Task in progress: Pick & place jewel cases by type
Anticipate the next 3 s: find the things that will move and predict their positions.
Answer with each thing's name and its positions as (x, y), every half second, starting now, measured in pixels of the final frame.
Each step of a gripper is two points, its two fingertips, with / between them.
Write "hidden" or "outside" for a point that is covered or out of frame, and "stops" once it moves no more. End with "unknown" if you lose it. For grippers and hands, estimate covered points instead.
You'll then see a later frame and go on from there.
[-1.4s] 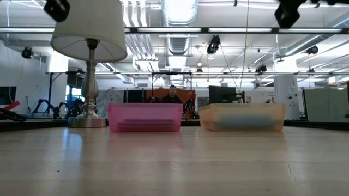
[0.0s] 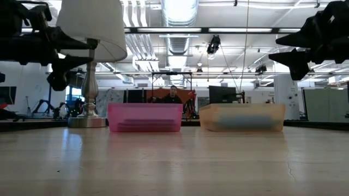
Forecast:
robot's left gripper: (91, 62)/(89, 52) (90, 61)/(88, 51) (91, 71)/(90, 61) stops

